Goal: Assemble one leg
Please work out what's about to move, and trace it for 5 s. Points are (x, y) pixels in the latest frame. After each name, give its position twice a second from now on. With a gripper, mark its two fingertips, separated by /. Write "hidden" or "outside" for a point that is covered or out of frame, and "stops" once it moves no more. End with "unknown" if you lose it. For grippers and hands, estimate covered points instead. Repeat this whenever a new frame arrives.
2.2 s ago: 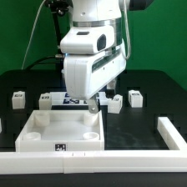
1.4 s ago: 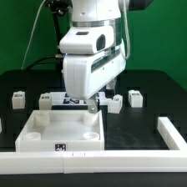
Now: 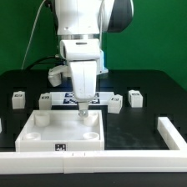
white square tabletop: (63, 131) (63, 131) (63, 131) (63, 131) (63, 131) (65, 130) (77, 130) (91, 131) (104, 132) (121, 135) (129, 137)
gripper: (83, 116)/(81, 107) (82, 116)/(78, 109) (81, 118)/(79, 109) (72, 124)/(72, 114) (71, 121)/(71, 118) (71, 120)/(71, 119) (76, 120)/(76, 119) (103, 121)/(102, 120) (107, 121)/(107, 120) (122, 124)/(122, 123) (126, 125)/(126, 124)

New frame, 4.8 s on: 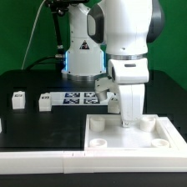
gripper: (126, 125)/(126, 124) (126, 127)/(125, 122) (127, 131)/(124, 119) (127, 126)/(125, 115) (129, 108)/(131, 99) (124, 107)/(135, 100) (124, 103)/(148, 99) (125, 102)/(151, 100) (129, 96)/(153, 94) (128, 95)/(151, 93) (127, 93)/(150, 91)

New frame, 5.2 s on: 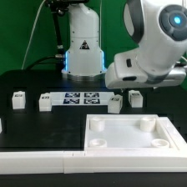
white table leg: (136, 99) (136, 99) (136, 99) (136, 99) (136, 99) (136, 98) (137, 90) (139, 78) (142, 78) (146, 76) (148, 78)
gripper: (127, 91)/(149, 90) (126, 92)/(148, 91) (126, 96)/(147, 94) (125, 95)/(147, 94) (131, 95)/(141, 94) (131, 95)/(141, 94) (132, 81)/(141, 81) (132, 73)/(143, 73) (135, 77)/(146, 76) (141, 73)/(152, 72) (141, 73)/(153, 72)

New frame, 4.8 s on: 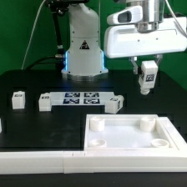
white table leg: (148, 77) (148, 78) (150, 81) (157, 92) (163, 102) (161, 105) (160, 113) (161, 119) (162, 123) (163, 126) (163, 125)
gripper: (140, 74)/(151, 72) (139, 76)/(151, 74) (140, 77)/(151, 76) (144, 90)/(158, 88) (151, 98)/(164, 96) (149, 102)/(162, 99) (147, 108)/(161, 105) (150, 116)/(164, 113) (150, 120)/(164, 118) (151, 123)/(165, 120) (143, 125)/(172, 119)

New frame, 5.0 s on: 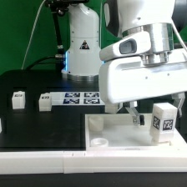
gripper: (143, 125)/(172, 119) (149, 113)/(179, 107) (149, 112)/(178, 105) (149, 112)/(178, 105) (149, 112)/(178, 105) (149, 103)/(180, 96) (147, 104)/(178, 96) (149, 109)/(180, 102) (148, 119)/(180, 111) (156, 118)/(171, 114) (155, 118)/(170, 115)

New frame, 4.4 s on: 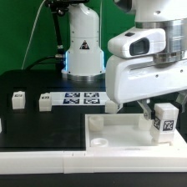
gripper: (152, 119)/(176, 113) (155, 118)/(170, 115) (154, 117)/(171, 117) (162, 116)/(175, 120) (160, 114)/(179, 121) (147, 117)/(183, 119) (145, 120)/(179, 115) (154, 119)/(170, 117) (154, 118)/(170, 118) (157, 117)/(170, 121) (153, 114)/(178, 124)

